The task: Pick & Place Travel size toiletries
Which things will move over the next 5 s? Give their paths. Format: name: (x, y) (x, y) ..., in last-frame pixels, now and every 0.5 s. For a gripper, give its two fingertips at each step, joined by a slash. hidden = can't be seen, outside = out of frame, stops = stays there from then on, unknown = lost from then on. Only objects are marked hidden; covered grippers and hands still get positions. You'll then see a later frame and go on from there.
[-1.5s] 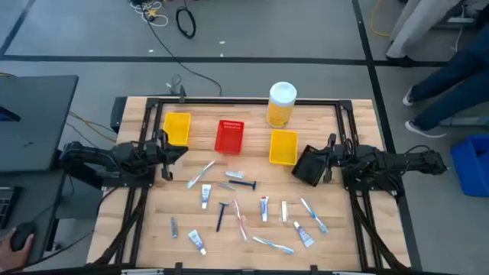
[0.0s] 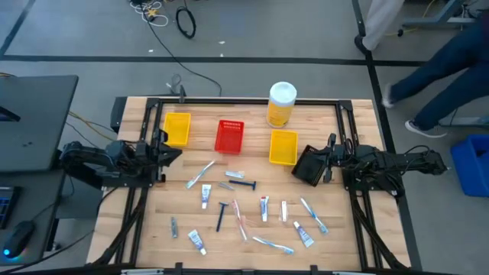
robot's left gripper: (182, 151)/(182, 152) (177, 148)/(177, 150) (178, 140)/(178, 142) (187, 143)/(187, 144) (187, 143)/(187, 144) (195, 146)/(195, 148) (207, 148)/(207, 155) (209, 159)/(211, 166) (206, 167)/(209, 172) (205, 165)/(208, 169) (203, 168)/(205, 170)
robot's right gripper: (306, 154)/(306, 153) (306, 154)/(306, 153) (306, 151)/(306, 150) (307, 153)/(307, 152) (313, 140)/(313, 140) (308, 145)/(309, 141) (289, 152)/(291, 142) (270, 160)/(272, 148) (261, 165)/(263, 150) (251, 167)/(252, 153) (248, 166)/(250, 152)

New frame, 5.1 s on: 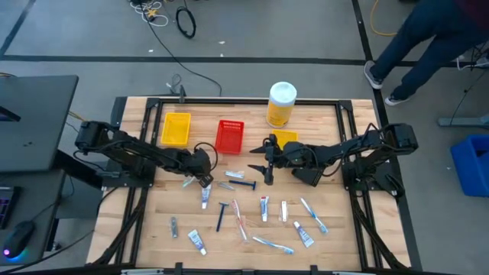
wrapped white toothbrush: (198, 173) (198, 158) (196, 144) hidden (182, 124) hidden hidden (183, 125) stops
robot's left gripper: (203, 168)/(204, 169) (209, 157)/(209, 158) (192, 123)/(193, 124) (185, 104)/(186, 105) (183, 117)/(184, 117) (183, 119)/(186, 120) (184, 118)/(191, 120) (195, 134)/(201, 136) (209, 162)/(212, 167) (210, 181)/(214, 185) (204, 189)/(210, 191)
robot's right gripper: (248, 165)/(250, 151) (248, 159)/(250, 146) (247, 156)/(250, 144) (247, 157)/(250, 143) (247, 157)/(250, 144) (247, 157)/(250, 144) (247, 157)/(250, 144) (248, 157)/(251, 145) (250, 173)/(250, 161) (249, 185)/(250, 172) (249, 186)/(249, 173)

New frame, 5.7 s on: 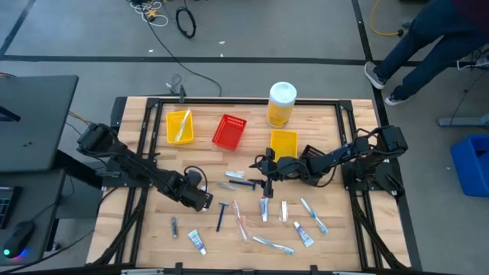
small toothpaste tube: (206, 198) (209, 199) (209, 199) (208, 199) (206, 198) (206, 197) (206, 193) (207, 189) (214, 166) (225, 131) (225, 130)
robot's left gripper: (196, 196)/(202, 198) (199, 196)/(204, 199) (205, 195)/(213, 199) (204, 196)/(213, 201) (201, 195)/(209, 201) (201, 195)/(207, 199) (203, 193)/(207, 196) (204, 190)/(208, 193) (207, 170)/(211, 172) (224, 131)/(228, 134) (226, 126)/(229, 129)

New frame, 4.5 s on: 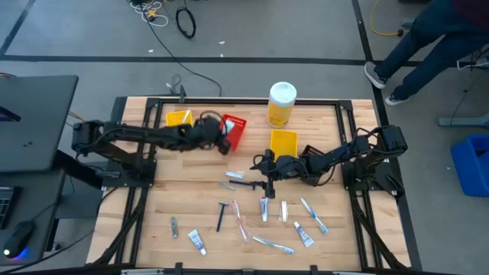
dark blue razor: (244, 183) (244, 183) (244, 183) (244, 183) (244, 183) (244, 183) (244, 183) (245, 181) (246, 177) hidden (283, 151)
robot's left gripper: (224, 131)/(228, 134) (226, 126)/(229, 129) (225, 129)/(228, 132) (223, 130)/(228, 134) (222, 137)/(227, 141) (217, 163)/(220, 170) (218, 169)/(221, 177) stops
robot's right gripper: (250, 183)/(250, 169) (250, 182)/(250, 169) (250, 182)/(250, 169) (250, 182)/(251, 170) (251, 183)/(251, 170) (247, 188)/(247, 175) (245, 188)/(246, 177) (248, 185)/(248, 180) (245, 182)/(246, 179) (280, 143)/(282, 141) (283, 148)/(285, 147)

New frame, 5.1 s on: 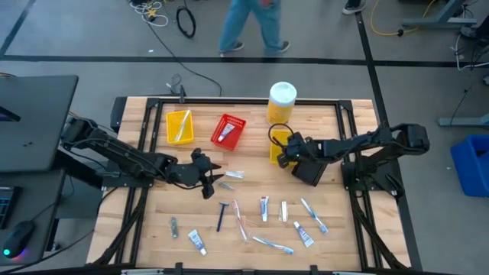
robot's left gripper: (221, 167)/(224, 175) (223, 168)/(225, 175) (220, 164)/(221, 173) (221, 164)/(222, 173) (223, 167)/(224, 175) (223, 168)/(224, 176) (225, 183)/(226, 191) (215, 169)/(216, 177) stops
robot's right gripper: (283, 151)/(284, 149) (278, 151)/(283, 146) (266, 150)/(269, 142) (264, 169)/(266, 156) (266, 182)/(266, 168) (266, 200)/(262, 186) (255, 203)/(253, 189) (239, 185)/(241, 174) (238, 175)/(241, 164) (237, 176)/(239, 165) (238, 175)/(239, 168)

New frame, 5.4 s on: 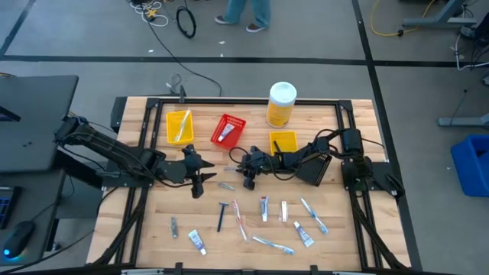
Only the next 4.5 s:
robot's left gripper: (214, 166)/(217, 174) (214, 166)/(217, 174) (214, 166)/(217, 174) (214, 165)/(217, 173) (214, 166)/(217, 174) (215, 166)/(217, 174) (214, 167)/(217, 175) (221, 185)/(222, 193) (236, 202)/(234, 210) (246, 215)/(243, 223)
robot's right gripper: (238, 174)/(238, 171) (237, 173)/(237, 172) (279, 160)/(280, 158) (314, 171)/(315, 170) (317, 161)/(319, 160) (313, 166)/(318, 162) (293, 161)/(297, 155) (271, 178)/(269, 168) (271, 183)/(269, 171) (269, 185)/(267, 174)

